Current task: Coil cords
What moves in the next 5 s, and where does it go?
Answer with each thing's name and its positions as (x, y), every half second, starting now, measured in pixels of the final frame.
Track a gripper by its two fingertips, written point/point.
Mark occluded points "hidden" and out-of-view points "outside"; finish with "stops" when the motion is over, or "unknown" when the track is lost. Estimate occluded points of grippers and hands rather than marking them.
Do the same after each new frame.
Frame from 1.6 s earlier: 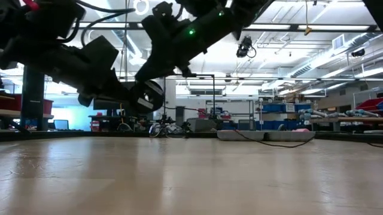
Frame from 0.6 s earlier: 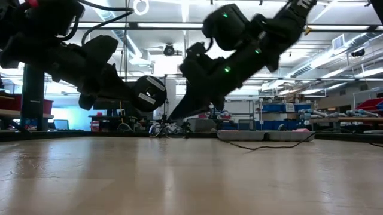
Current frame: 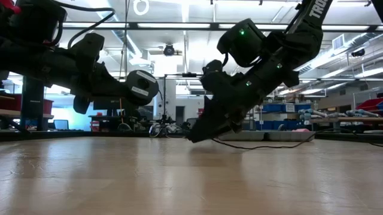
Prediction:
black spool with white labels: (141, 88) (142, 91) (143, 94) (144, 97) (146, 95) (147, 90) (152, 85) (161, 79) (170, 72) (173, 70) (173, 70)
thin black cord: (245, 148) (249, 147) (252, 147) (254, 144) (249, 140) (247, 145) (251, 145) (257, 144) (263, 144) stops
robot's left gripper: (132, 93)/(132, 93) (132, 92)/(132, 92) (137, 86)/(137, 86) (135, 102)/(135, 102) (139, 95)/(139, 95) (137, 91)/(137, 91) (140, 93)/(140, 93) (157, 86)/(157, 86) (164, 78)/(164, 78) (165, 74)/(165, 74) (165, 74)/(165, 74)
robot's right gripper: (188, 136)/(192, 139) (189, 134)/(189, 135) (149, 137)/(149, 137) (133, 86)/(133, 86) (171, 90)/(171, 90) (174, 115)/(176, 115) (191, 108)/(194, 110) (232, 89)/(233, 91) (238, 115)/(239, 117) (218, 122)/(219, 122) (218, 122)/(219, 122)

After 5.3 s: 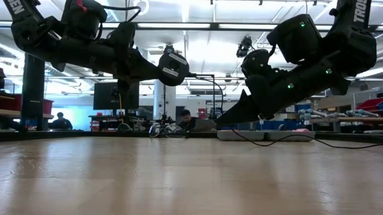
robot's right gripper: (218, 122)/(219, 122) (218, 122)/(219, 122) (218, 122)/(219, 122) (218, 122)/(219, 122) (218, 122)/(219, 122) (218, 122)/(219, 122) (218, 122)/(219, 122) (217, 120)/(219, 121) (210, 102)/(212, 103) (225, 85)/(228, 87) (227, 110)/(230, 113)

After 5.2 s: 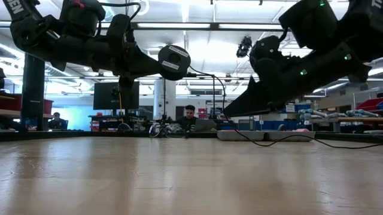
robot's right gripper: (224, 112)/(227, 114) (214, 108)/(217, 108) (217, 113)/(219, 112) (217, 112)/(219, 112) (217, 112)/(219, 112) (217, 112)/(219, 112) (217, 112)/(219, 112) (217, 112)/(219, 112) (216, 110)/(218, 110) (214, 107)/(216, 108) (215, 106)/(216, 106)

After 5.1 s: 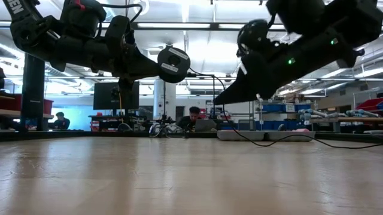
black spool with white labels: (174, 65) (174, 62) (174, 59) (173, 64) (172, 69) (172, 68) (173, 67) (173, 61) (174, 57) (174, 56) (174, 48)
thin black cord: (264, 145) (263, 145) (261, 145) (255, 135) (249, 128) (246, 136) (245, 138) (245, 137) (247, 137) (247, 137) (249, 133)
robot's left gripper: (165, 70)/(165, 70) (165, 70)/(165, 70) (167, 64)/(167, 64) (166, 63)/(166, 63) (164, 75)/(164, 75) (164, 73)/(164, 73) (164, 73)/(164, 72) (165, 68)/(165, 68) (166, 62)/(166, 62) (166, 61)/(166, 61) (166, 55)/(166, 55)
robot's right gripper: (214, 101)/(216, 101) (221, 99)/(222, 99) (221, 108)/(221, 108) (179, 116)/(179, 116) (156, 87)/(156, 87) (191, 119)/(191, 119) (197, 110)/(197, 110) (183, 105)/(188, 108) (177, 97)/(183, 100) (204, 80)/(209, 81) (186, 96)/(191, 98)

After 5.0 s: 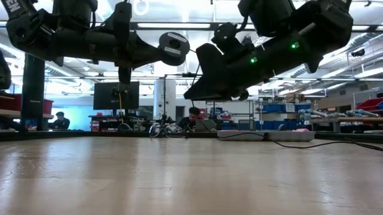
black spool with white labels: (174, 48) (172, 51) (171, 53) (172, 63) (176, 73) (178, 87) (182, 87) (184, 85) (178, 96) (180, 94) (173, 84)
thin black cord: (249, 133) (251, 133) (253, 133) (253, 132) (254, 129) (257, 119) (256, 107) (257, 106) (266, 122) (279, 138) (283, 140)
robot's left gripper: (166, 55)/(166, 55) (166, 57)/(166, 57) (165, 57)/(165, 57) (161, 67)/(161, 67) (173, 73)/(173, 73) (169, 90)/(169, 90) (172, 91)/(172, 91) (175, 88)/(175, 88) (167, 98)/(167, 98) (170, 95)/(170, 95) (164, 84)/(164, 84)
robot's right gripper: (186, 96)/(191, 98) (188, 96)/(191, 97) (183, 98)/(183, 98) (169, 98)/(169, 98) (160, 88)/(160, 88) (160, 72)/(160, 72) (159, 54)/(159, 54) (157, 50)/(157, 50) (173, 61)/(173, 61) (210, 105)/(210, 105) (219, 125)/(220, 126)

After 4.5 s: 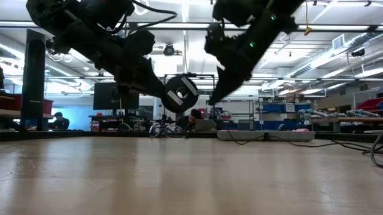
black spool with white labels: (180, 94) (173, 84) (170, 81) (170, 79) (170, 75) (170, 74) (171, 70) (172, 66) (170, 69) (167, 80) (164, 88)
thin black cord: (279, 138) (283, 140) (282, 143) (282, 144) (281, 144) (281, 145) (280, 145) (279, 146) (279, 140) (284, 133) (293, 137)
robot's left gripper: (170, 95)/(170, 95) (164, 84)/(164, 84) (160, 83)/(160, 83) (161, 83)/(161, 83) (162, 79)/(162, 79) (161, 80)/(161, 80) (161, 78)/(161, 78) (162, 76)/(162, 76) (163, 72)/(163, 72) (159, 85)/(159, 85) (155, 93)/(155, 93)
robot's right gripper: (210, 105)/(210, 105) (219, 125)/(220, 126) (208, 92)/(209, 94) (233, 90)/(234, 91) (218, 97)/(222, 99) (217, 93)/(221, 96) (216, 94)/(219, 97) (216, 96)/(217, 96) (164, 107)/(164, 107) (145, 87)/(145, 87) (153, 78)/(153, 78)

